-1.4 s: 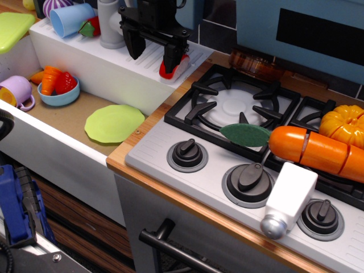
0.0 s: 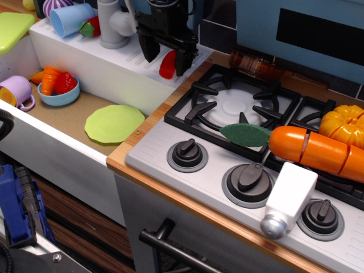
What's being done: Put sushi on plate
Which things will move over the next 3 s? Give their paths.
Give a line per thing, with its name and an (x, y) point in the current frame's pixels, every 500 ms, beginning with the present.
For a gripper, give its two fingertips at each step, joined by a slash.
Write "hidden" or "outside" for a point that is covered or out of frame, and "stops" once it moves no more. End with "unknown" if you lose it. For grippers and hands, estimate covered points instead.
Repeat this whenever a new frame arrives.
red and white sushi piece: (174, 67) (174, 67) (172, 69) (152, 76) (119, 89) (113, 103) (115, 110)
black robot gripper: (150, 61)/(180, 75) (157, 67)/(186, 79) (158, 72)/(182, 82) (139, 80)/(161, 89) (107, 92)/(130, 101) (102, 106)/(124, 114) (105, 112)/(127, 120)

